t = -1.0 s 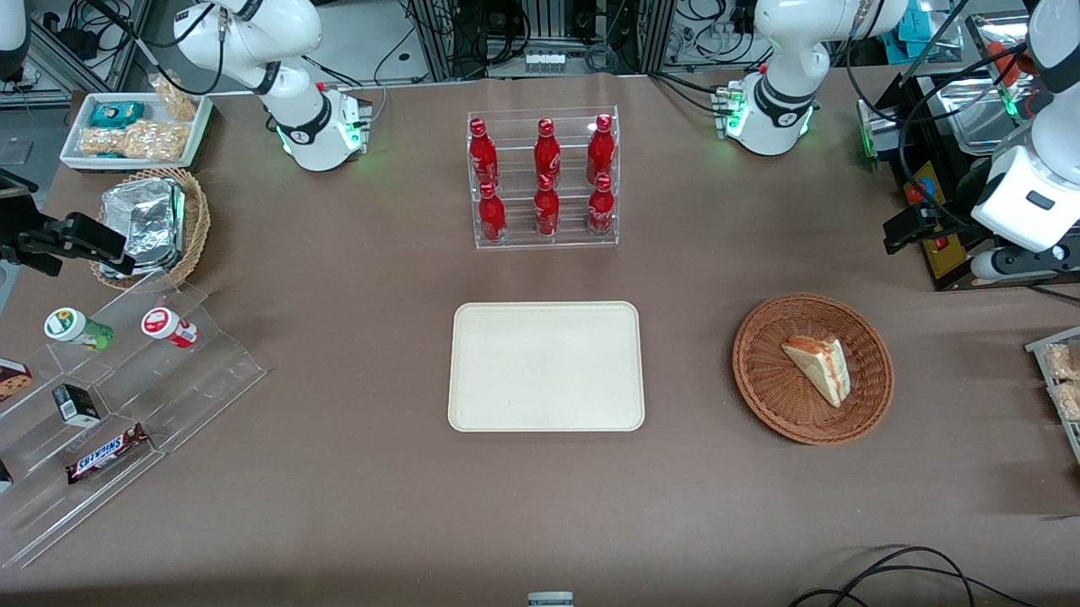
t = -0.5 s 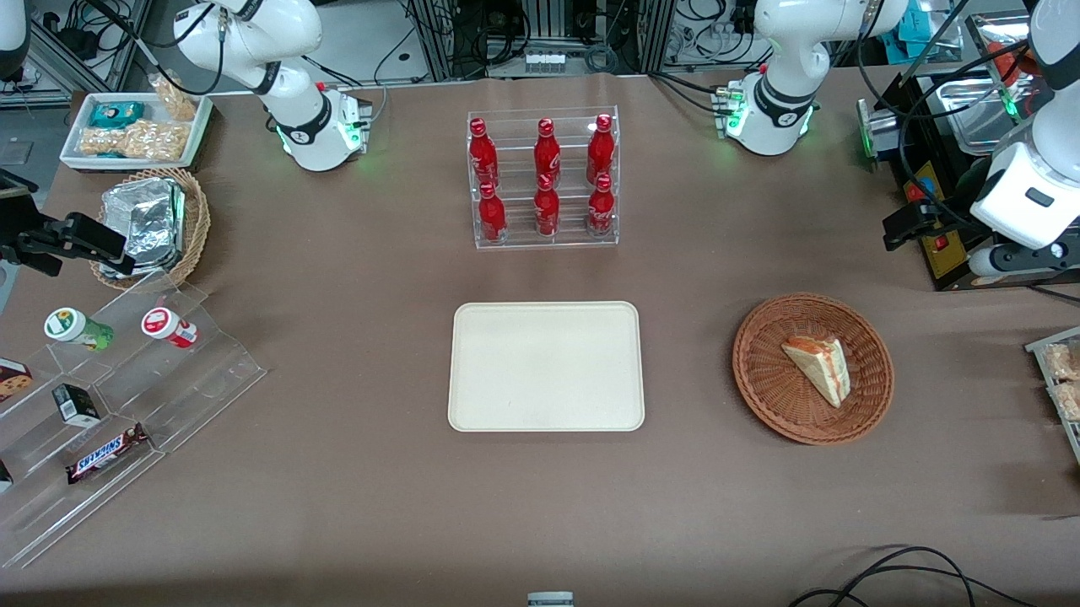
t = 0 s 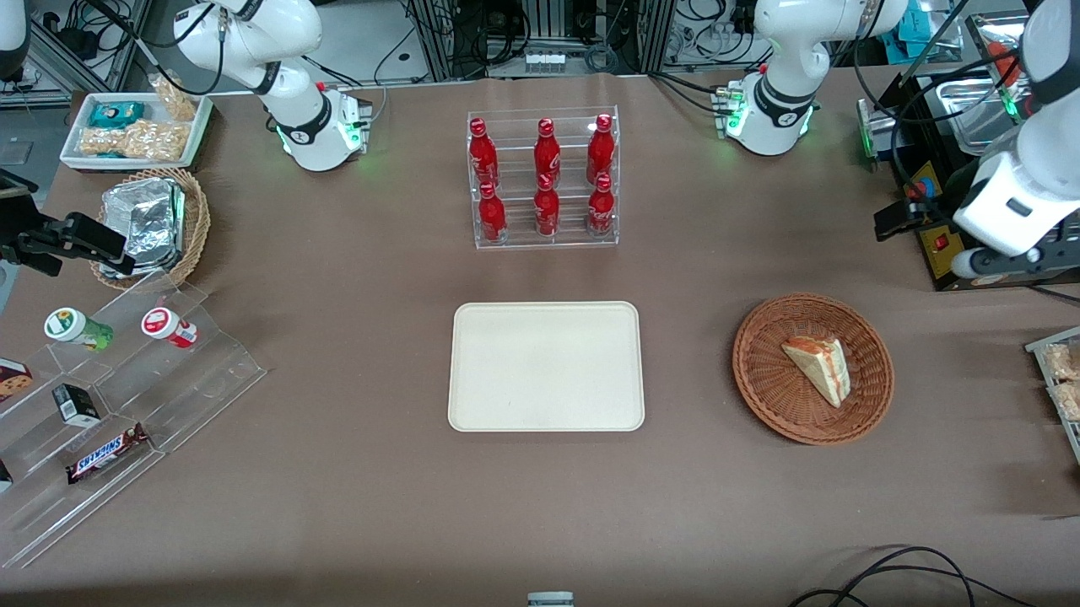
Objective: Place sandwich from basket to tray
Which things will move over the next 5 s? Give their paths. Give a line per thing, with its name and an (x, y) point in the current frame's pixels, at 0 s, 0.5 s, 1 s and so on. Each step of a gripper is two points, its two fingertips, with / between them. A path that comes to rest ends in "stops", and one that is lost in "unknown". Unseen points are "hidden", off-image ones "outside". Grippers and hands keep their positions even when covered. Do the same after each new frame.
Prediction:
triangular sandwich: (820, 366) (820, 366) (820, 366) (820, 366) (791, 365) (721, 362) (658, 361) (603, 360) (548, 359) stops
gripper: (882, 234)/(948, 226) (842, 298)/(898, 292) (823, 342)/(865, 318) (807, 365)/(832, 333) (822, 351)/(831, 338) (780, 324)/(787, 319) (611, 327)/(618, 325) (555, 327)/(561, 326) (544, 336)/(560, 333) (536, 310)/(586, 302) (625, 259)/(682, 241)

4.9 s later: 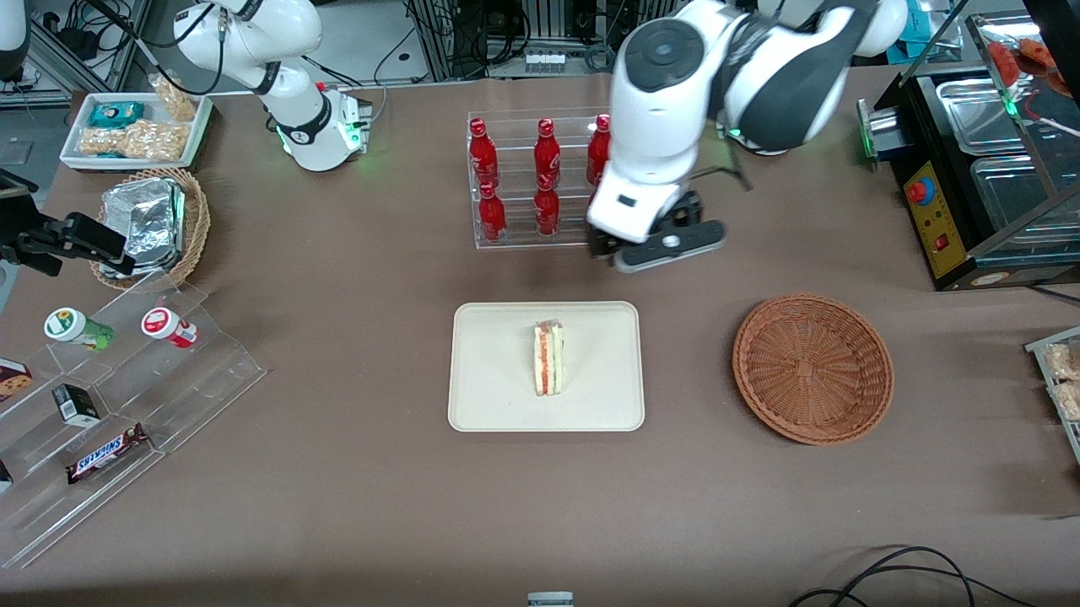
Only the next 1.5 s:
gripper: (610, 262)/(668, 246) (705, 290)/(758, 262) (808, 274)/(866, 253) (877, 238)/(940, 230)

